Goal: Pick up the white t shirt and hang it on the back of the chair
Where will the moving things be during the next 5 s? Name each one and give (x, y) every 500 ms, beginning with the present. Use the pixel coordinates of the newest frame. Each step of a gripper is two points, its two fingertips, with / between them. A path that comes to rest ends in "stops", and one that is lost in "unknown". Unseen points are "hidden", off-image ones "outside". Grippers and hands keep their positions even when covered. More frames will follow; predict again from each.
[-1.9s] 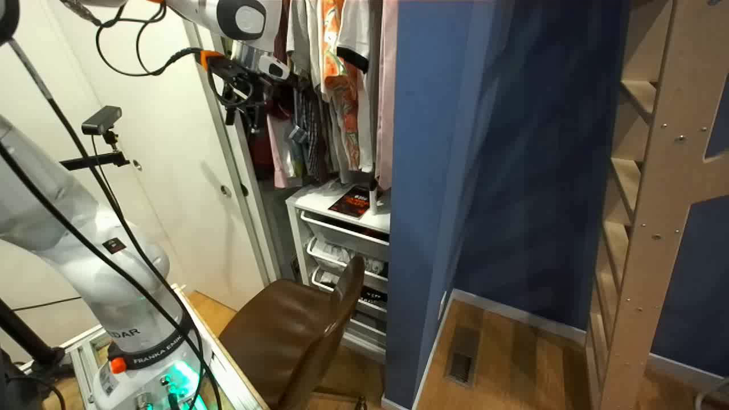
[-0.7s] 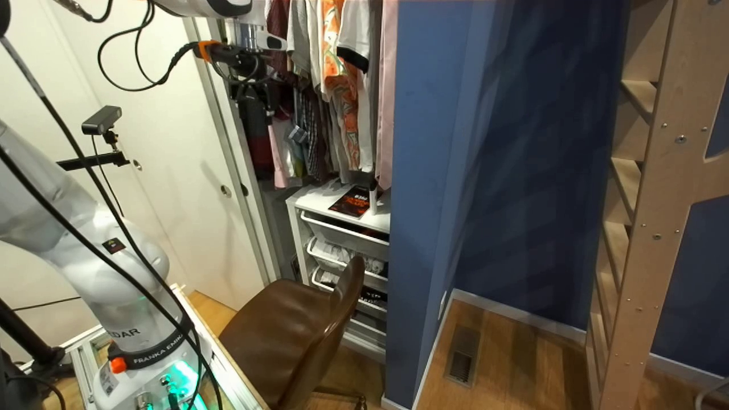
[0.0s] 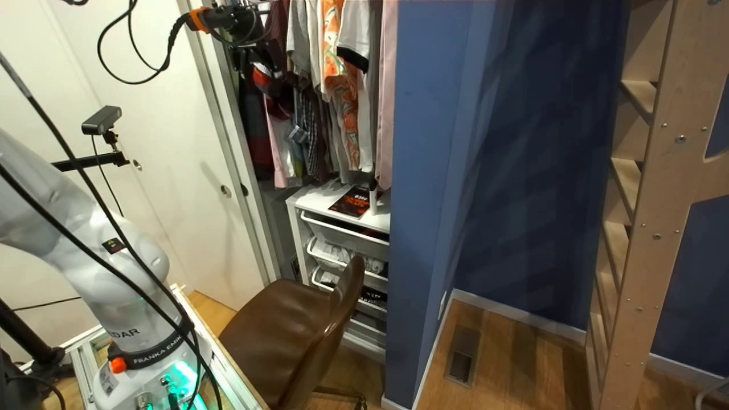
gripper: (279, 87)/(255, 88) (302, 28)/(273, 33) outside outside outside outside outside outside outside outside outside

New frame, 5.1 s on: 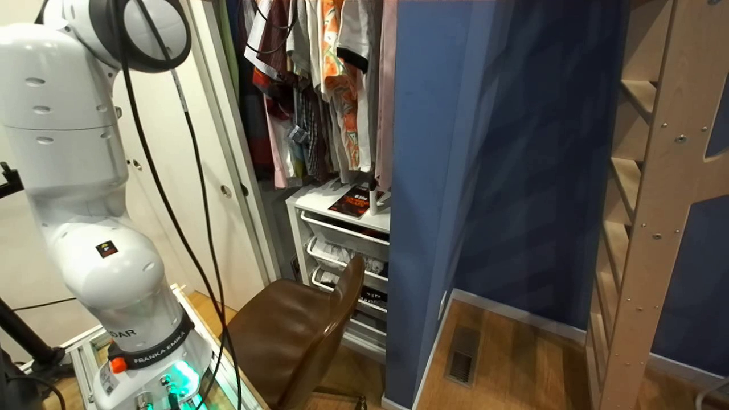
white t-shirt with wooden hanger: (361, 66) (364, 64) (367, 62) (367, 60) (363, 58) (361, 58) (358, 58) (354, 62) (349, 67) (338, 84) (321, 111)

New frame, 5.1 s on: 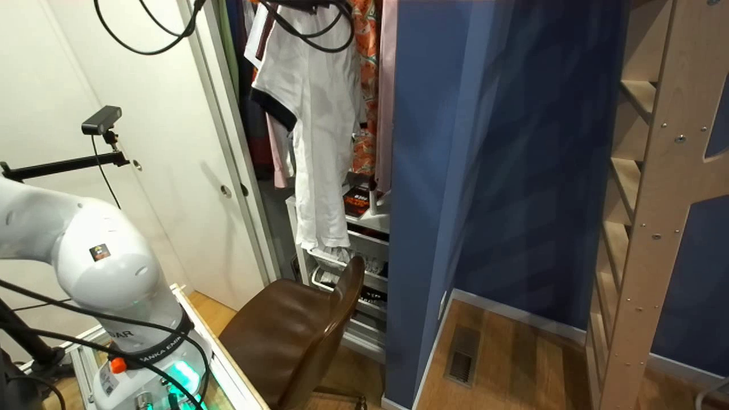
white t-shirt with wooden hanger: (316, 118) (312, 144) (308, 170) (304, 196) (301, 224) (307, 235) (311, 255) (317, 268) (322, 278) (329, 284) (336, 289)
gripper: (314, 10)/(307, 9) (305, 65)/(298, 62) (301, 88)/(294, 85) (300, 111)/(293, 107) (299, 146)/(293, 141) (305, 182)/(298, 177) (316, 204)/(310, 199) (321, 220)/(316, 215) (330, 237)/(325, 233) (345, 243)/(339, 240) (362, 255)/(356, 252)

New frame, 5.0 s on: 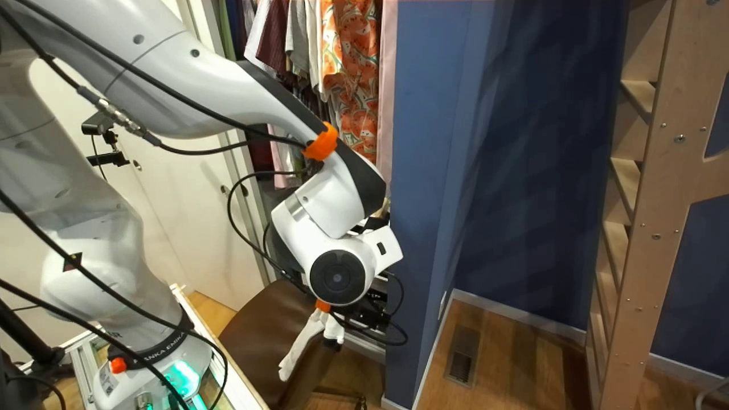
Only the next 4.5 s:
white t-shirt with wooden hanger: (336, 289) (340, 292) (342, 301) (345, 311) (344, 322) (343, 330) stops
gripper: (362, 255)/(356, 252) (363, 260)/(358, 258) (363, 274)/(357, 273) (369, 287)/(363, 286) (376, 299)/(362, 296) (392, 297)/(361, 292) (388, 292)/(353, 286) (392, 276)/(355, 273) (393, 267)/(357, 263) (371, 255)/(334, 243)

